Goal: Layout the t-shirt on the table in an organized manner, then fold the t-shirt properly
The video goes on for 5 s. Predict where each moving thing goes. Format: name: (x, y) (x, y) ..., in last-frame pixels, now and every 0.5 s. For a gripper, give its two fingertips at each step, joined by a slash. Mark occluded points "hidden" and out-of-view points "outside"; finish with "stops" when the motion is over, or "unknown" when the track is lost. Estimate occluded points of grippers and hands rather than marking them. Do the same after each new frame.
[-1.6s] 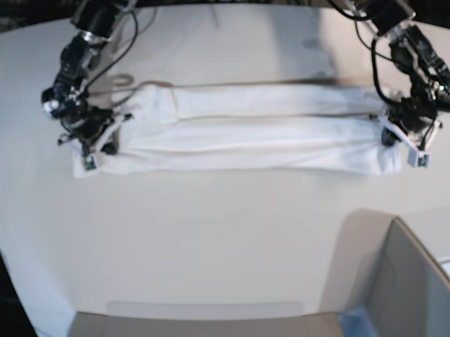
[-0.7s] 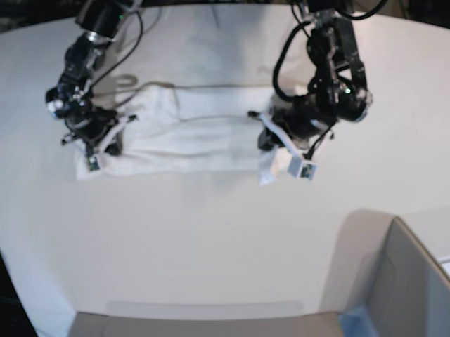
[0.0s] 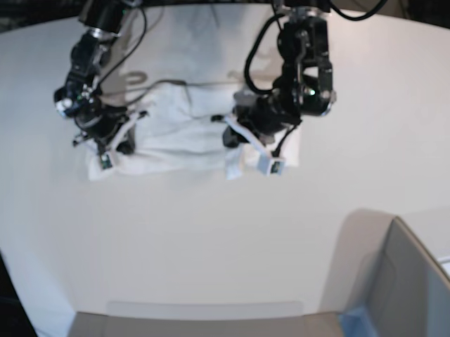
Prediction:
robot's left gripper: (222, 141)/(220, 141) (211, 140)/(209, 140) (210, 144)/(199, 143) (202, 144)/(197, 143) (205, 146)/(203, 146) (205, 149)/(203, 149) (194, 156)/(179, 153) (220, 118)/(215, 117) (200, 100)/(195, 98) (191, 93)/(186, 90) (207, 128)/(201, 125)

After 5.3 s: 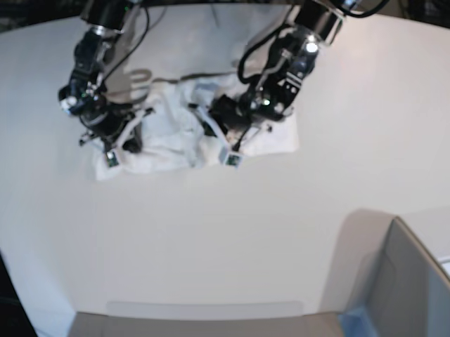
white t-shirt: (199, 122) (200, 122) (197, 136) (190, 137) (190, 137) (191, 138) (194, 138) (199, 138) (194, 138) (189, 137) (184, 136)
robot's left gripper: (201, 126)/(196, 124) (233, 130)/(228, 128) (267, 136)/(261, 135) (270, 143)/(265, 142) (270, 144)/(265, 143) (270, 143)/(265, 142) (270, 143)/(265, 142) (269, 143)/(264, 142) (269, 143)/(264, 142) (258, 138)/(253, 137) (246, 138)/(240, 136)
robot's right gripper: (135, 143)/(134, 143) (134, 142)/(134, 143) (135, 151)/(135, 151) (123, 159)/(112, 161) (79, 123)/(69, 122) (84, 128)/(75, 126) (103, 134)/(94, 134) (129, 136)/(121, 136) (127, 134)/(125, 134) (96, 134)/(95, 134) (93, 151)/(92, 151)

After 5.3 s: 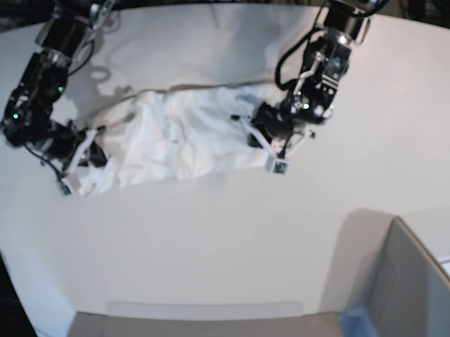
white t-shirt: (181, 136) (194, 138) (217, 139) (225, 138) (230, 132) (236, 128) (244, 124) (243, 126) (239, 125) (239, 123) (244, 127)
robot's left gripper: (245, 139)/(240, 137) (294, 164)/(288, 163) (299, 129)/(293, 127) (288, 124)/(282, 123) (330, 132)/(325, 133) (340, 134)/(335, 134) (340, 134)/(335, 135) (342, 143)/(337, 143) (265, 140)/(263, 139) (261, 141)/(259, 140) (261, 121)/(260, 120)
robot's right gripper: (102, 161)/(101, 162) (123, 173)/(122, 174) (173, 175)/(172, 176) (235, 162)/(234, 163) (259, 137)/(258, 138) (263, 117)/(262, 118) (298, 121)/(293, 136) (269, 170)/(261, 182) (202, 139)/(202, 139) (208, 130)/(208, 130) (209, 130)/(208, 130)

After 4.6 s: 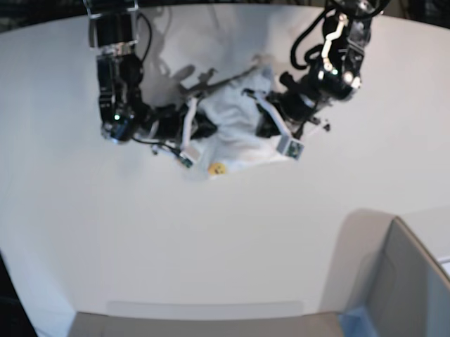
white t-shirt: (239, 123) (245, 128) (246, 128) (243, 134) stops
robot's left gripper: (252, 128)/(251, 127) (273, 132)/(272, 131) (274, 113)/(272, 113) (266, 95)/(265, 94) (270, 99)/(269, 99) (269, 101)/(268, 100) (287, 148)/(285, 147) (257, 151)/(256, 150) (256, 161)/(255, 160) (264, 129)/(262, 128) (255, 81)/(254, 80)
robot's right gripper: (208, 130)/(208, 130) (209, 130)/(209, 130) (211, 134)/(211, 134) (216, 135)/(216, 135) (249, 167)/(249, 167) (253, 162)/(253, 162) (250, 163)/(250, 163) (226, 131)/(226, 132) (233, 129)/(233, 129) (242, 176)/(241, 177) (211, 206)/(211, 206)

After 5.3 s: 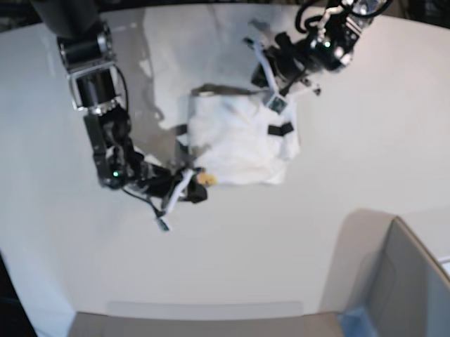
white t-shirt: (242, 138) (250, 140) (263, 143) (274, 144) (274, 144) (275, 144) (316, 159) (345, 163) (352, 163) stops
robot's left gripper: (248, 72)/(247, 71) (275, 115)/(274, 114) (286, 148)/(285, 147) (287, 166)/(286, 165) (267, 145)/(265, 144) (205, 125)/(203, 125) (257, 154)/(256, 153) (300, 162)/(298, 162) (325, 163)/(325, 163) (352, 121)/(352, 121) (366, 70)/(366, 70)
robot's right gripper: (202, 199)/(202, 199) (201, 176)/(201, 176) (215, 139)/(215, 139) (234, 123)/(233, 123) (178, 153)/(178, 153) (142, 146)/(142, 146) (142, 141)/(142, 141) (144, 141)/(143, 141) (157, 129)/(157, 129) (159, 88)/(158, 88) (154, 61)/(154, 61)

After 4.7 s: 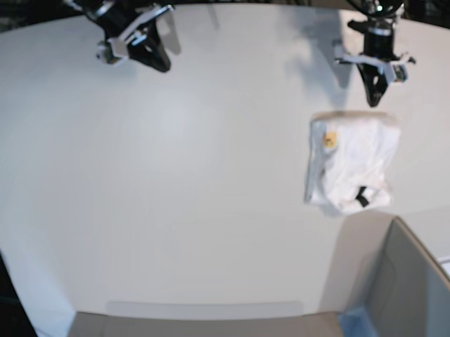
robot's left gripper: (360, 104)/(360, 104) (371, 53)/(371, 53) (371, 6)/(371, 6) outside outside outside outside outside outside outside outside
robot's right gripper: (161, 74)/(160, 74) (125, 58)/(125, 59) (86, 19)/(86, 19) (45, 4)/(45, 4) (64, 37)/(64, 37) (68, 39)/(68, 39) outside outside (105, 7)/(105, 7) outside outside

